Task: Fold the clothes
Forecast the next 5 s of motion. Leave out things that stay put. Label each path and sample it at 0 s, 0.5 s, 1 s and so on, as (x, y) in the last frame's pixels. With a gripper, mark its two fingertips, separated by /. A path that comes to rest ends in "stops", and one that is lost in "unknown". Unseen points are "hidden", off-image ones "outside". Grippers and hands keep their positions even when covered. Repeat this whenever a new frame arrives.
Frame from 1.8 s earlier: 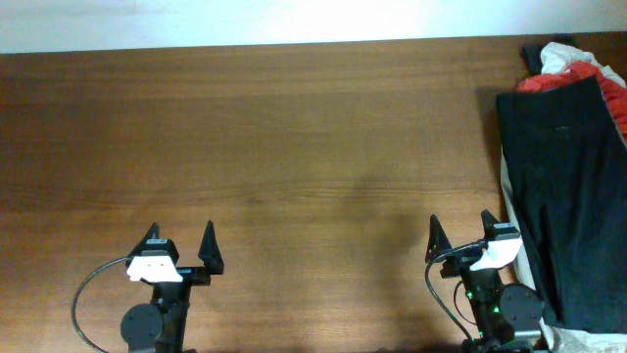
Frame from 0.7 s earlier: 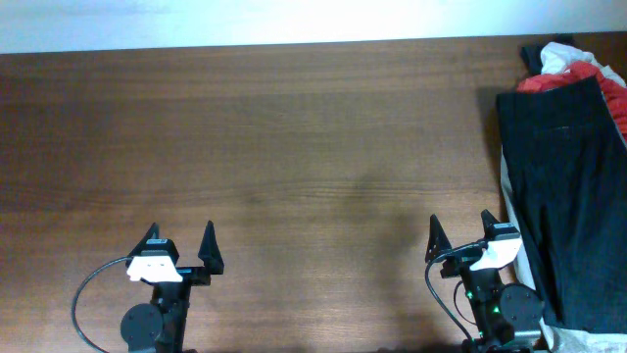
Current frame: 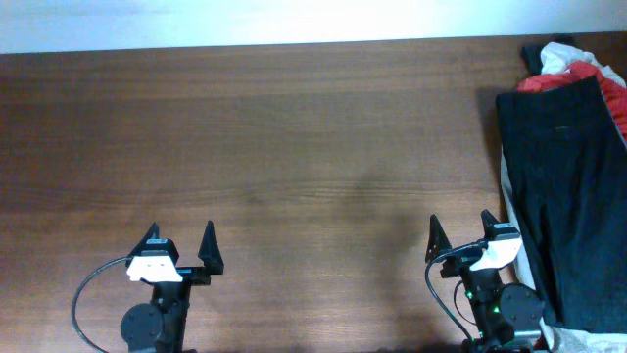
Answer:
black shorts: (572, 202) (572, 202) (572, 202) (572, 202) (572, 202) (497, 194) (402, 185) (308, 176) stops
left gripper: (155, 223)/(210, 221) (155, 223)/(210, 221) (155, 223)/(210, 221) (155, 223)/(210, 221) (155, 223)/(210, 221) (155, 223)/(210, 221) (155, 223)/(210, 221) (155, 223)/(210, 221) (191, 181)/(224, 184) (228, 139)/(238, 148) (206, 169)/(233, 173)
right gripper: (433, 215)/(485, 210) (444, 183)/(509, 178) (466, 130)/(532, 123) (467, 124)/(481, 96) (482, 133)/(487, 99) (424, 133)/(432, 108) (346, 133)/(358, 119) (268, 133)/(284, 129) (321, 127)/(347, 130) (374, 121)/(411, 130) (390, 156)/(417, 162)

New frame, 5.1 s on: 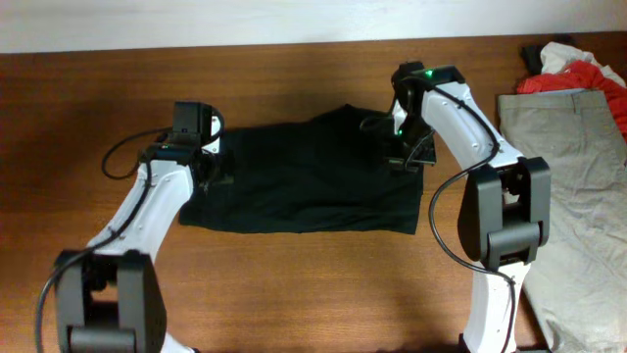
black shorts: (308, 176) (304, 177) (277, 177) (271, 177) (271, 177) (252, 176) (268, 169) (289, 170) (293, 168) (299, 172) (315, 183)
left gripper: (199, 178)/(231, 181) (204, 175)/(198, 190) (165, 177)/(161, 190) (149, 178)/(146, 191) (152, 186)/(151, 199) (133, 171)/(133, 180) (203, 142)/(207, 146) (286, 144)/(295, 147) (280, 122)/(307, 127) (318, 188)/(330, 190) (298, 148)/(321, 151)
right gripper: (392, 165)/(415, 170) (391, 199)/(409, 203) (379, 149)/(409, 159) (403, 138)/(436, 147) (409, 137)/(443, 146) stops

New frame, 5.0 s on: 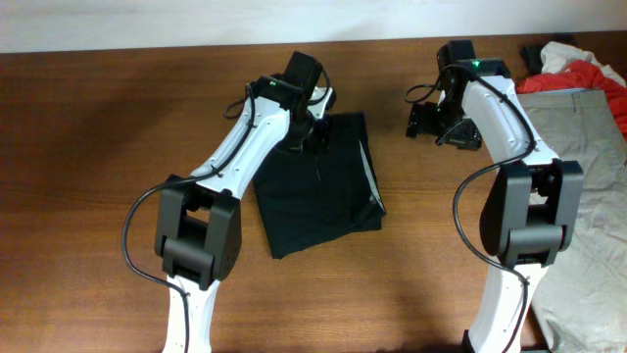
black shorts: (315, 183) (315, 183) (315, 183) (320, 176) (179, 135) (99, 104) (106, 93) stops
left gripper: (298, 148)/(321, 151) (319, 126)/(341, 129) (259, 144)/(255, 157) (271, 159)/(269, 168) (148, 152)/(150, 159) (85, 136)/(90, 143) (94, 116)/(106, 127) (74, 108)/(101, 125) (86, 110)/(116, 128) stops
right gripper: (409, 134)/(443, 144) (409, 134)/(443, 144) (409, 133)/(443, 143) (409, 133)/(443, 143) (409, 133)/(443, 143) (409, 133)/(443, 143) (409, 134)/(443, 144) (422, 146)/(458, 155) (472, 187)/(517, 195) (463, 193)/(508, 202) (455, 198)/(499, 208)

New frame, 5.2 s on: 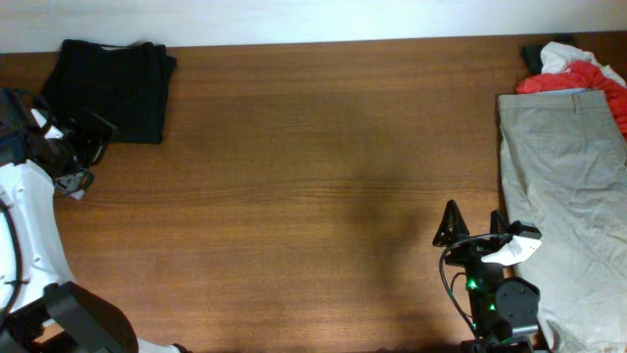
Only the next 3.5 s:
left gripper: (86, 110)/(116, 128) (86, 110)/(116, 128) (90, 114)/(118, 133) (95, 120)/(122, 140) (127, 183)/(164, 188) (149, 222)/(195, 218) (152, 223)/(205, 220) (154, 224)/(212, 221)
right gripper: (452, 200)/(496, 210) (439, 209)/(489, 211) (434, 212)/(487, 210) stops

